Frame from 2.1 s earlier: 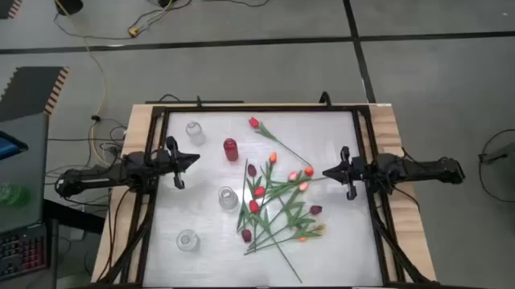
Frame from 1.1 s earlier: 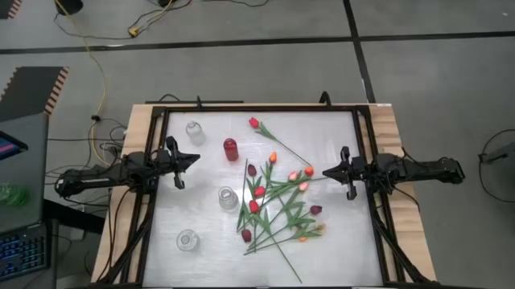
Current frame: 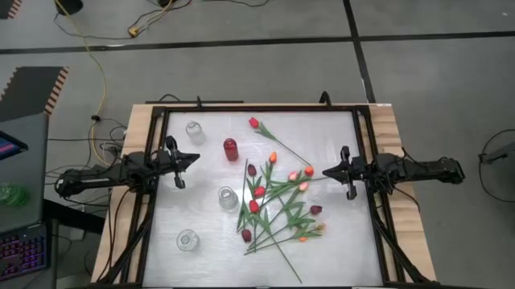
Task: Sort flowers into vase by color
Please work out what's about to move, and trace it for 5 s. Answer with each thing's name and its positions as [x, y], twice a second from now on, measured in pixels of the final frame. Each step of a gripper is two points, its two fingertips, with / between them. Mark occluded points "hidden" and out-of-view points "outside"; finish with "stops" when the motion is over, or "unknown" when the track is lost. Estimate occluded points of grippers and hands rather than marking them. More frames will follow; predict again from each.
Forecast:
robot's right gripper: [322, 174]/[322, 172] [322, 166]/[322, 163] [326, 155]/[328, 146] [322, 143]/[327, 134] [309, 134]/[316, 127] [294, 133]/[301, 126] [282, 143]/[288, 135] [282, 150]/[288, 143] [285, 149]/[287, 146] [285, 148]/[286, 148] [278, 144]/[278, 144]

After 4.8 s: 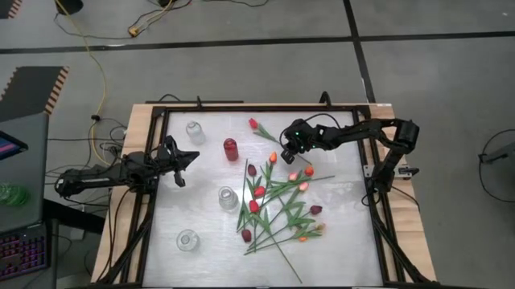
red tulip: [272, 138] [254, 122] [237, 106] [220, 107] [216, 107] [216, 106] [216, 107] [219, 109] [213, 107] [189, 99] [176, 100]
robot's left gripper: [200, 154]/[200, 154] [199, 154]/[199, 154] [190, 138]/[191, 141] [188, 132]/[190, 139] [205, 126]/[209, 133] [221, 112]/[226, 119] [229, 110]/[233, 115] [230, 112]/[231, 112] [222, 107]/[222, 107] [194, 102]/[194, 102] [182, 105]/[182, 105]
robot's right gripper: [283, 148]/[283, 148] [270, 135]/[270, 135] [251, 118]/[251, 118] [235, 119]/[235, 118] [234, 118]/[234, 118] [234, 118]/[234, 117] [234, 118]/[234, 118] [234, 119]/[234, 116] [241, 122]/[244, 112] [251, 129]/[253, 119] [253, 135]/[255, 126]

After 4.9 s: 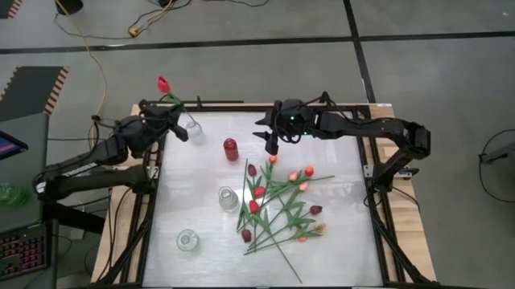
red tulip: [176, 100] [177, 101] [179, 101] [181, 106] [181, 120] stops
robot's left gripper: [183, 104]/[183, 104] [181, 106]/[181, 106] [186, 109]/[186, 109] [184, 106]/[186, 107] [177, 112]/[184, 116] [170, 118]/[176, 123] [183, 132]/[187, 139] [196, 149]/[198, 155] [213, 163]/[214, 169] [222, 170]/[222, 177] [225, 173]/[225, 179]
robot's right gripper: [253, 135]/[255, 125] [253, 136]/[255, 127] [253, 136]/[255, 127] [253, 137]/[255, 127] [255, 139]/[257, 129] [256, 139]/[258, 130] [258, 145]/[261, 136] [262, 160]/[263, 150] [280, 178]/[281, 169] [288, 187]/[288, 177] [285, 204]/[282, 194]

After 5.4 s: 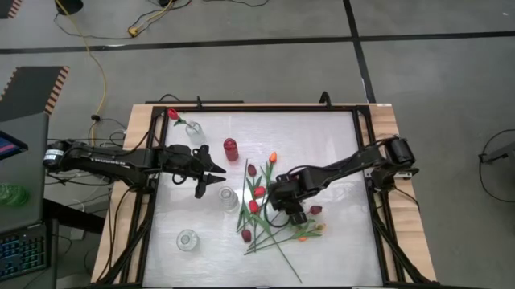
pink tulip: [284, 209] [285, 208] [285, 207] [287, 201] [289, 191] [288, 169] [286, 140] [277, 138] [264, 139] [245, 149] [244, 149]
red tulip: [270, 233] [269, 232] [268, 231] [268, 225] [269, 215] [265, 203] [260, 190] [253, 193] stops
dark purple tulip: [244, 208] [243, 205] [242, 203] [241, 197] [241, 189] [243, 184] stops
robot's left gripper: [226, 173]/[226, 179] [226, 173]/[226, 179] [226, 173]/[226, 179] [226, 173]/[226, 179] [226, 173]/[226, 179] [228, 170]/[228, 177] [231, 164]/[231, 171] [230, 149]/[231, 155] [230, 146]/[231, 153] [238, 152]/[239, 158] [240, 153]/[242, 158]
robot's right gripper: [286, 211]/[283, 203] [289, 211]/[286, 204] [290, 208]/[288, 205] [290, 207]/[289, 206] [296, 196]/[295, 195] [292, 166]/[291, 165] [287, 139]/[286, 139] [280, 136]/[279, 135] [265, 137]/[264, 136] [246, 149]/[245, 149] [245, 149]/[244, 148]

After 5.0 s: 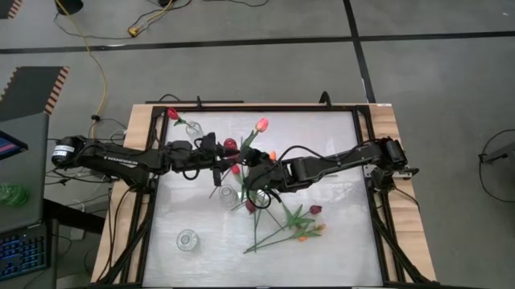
pink tulip: [244, 149] [243, 149] [244, 149] [241, 142] [237, 133] [237, 126] [238, 121] [240, 119] [243, 117] [246, 116] [245, 112]
robot's left gripper: [240, 153]/[242, 158] [240, 155]/[241, 158] [241, 156]/[241, 157] [240, 153]/[240, 154] [237, 138]/[238, 139] [228, 127]/[229, 127] [238, 123]/[238, 123] [244, 119]/[244, 120] stops
robot's right gripper: [245, 149]/[244, 148] [245, 149]/[244, 148] [246, 149]/[244, 148] [247, 152]/[241, 149] [252, 153]/[249, 145] [282, 148]/[284, 137] [283, 144]/[288, 135] [276, 147]/[280, 138] stops

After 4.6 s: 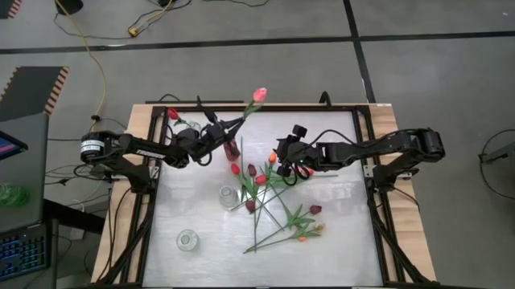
pink tulip: [246, 116] [245, 112] [241, 119] [238, 124] [235, 128] stops
red tulip: [289, 178] [289, 178] [289, 178] [289, 178] [289, 178] [289, 178] [289, 178] [289, 178] [289, 178] [290, 173] [291, 162]
robot's left gripper: [244, 118]/[244, 118] [242, 117]/[243, 119] [236, 118]/[240, 122] [232, 126]/[237, 131] [231, 141]/[237, 147] [245, 163]/[249, 171] stops
robot's right gripper: [273, 149]/[277, 140] [273, 149]/[277, 140] [274, 149]/[277, 140] [274, 149]/[277, 140] [273, 150]/[277, 140] [274, 163]/[276, 154] [283, 178]/[285, 168] [271, 181]/[272, 172] [273, 182]/[274, 175] [274, 179]/[274, 177] [274, 174]/[274, 173]

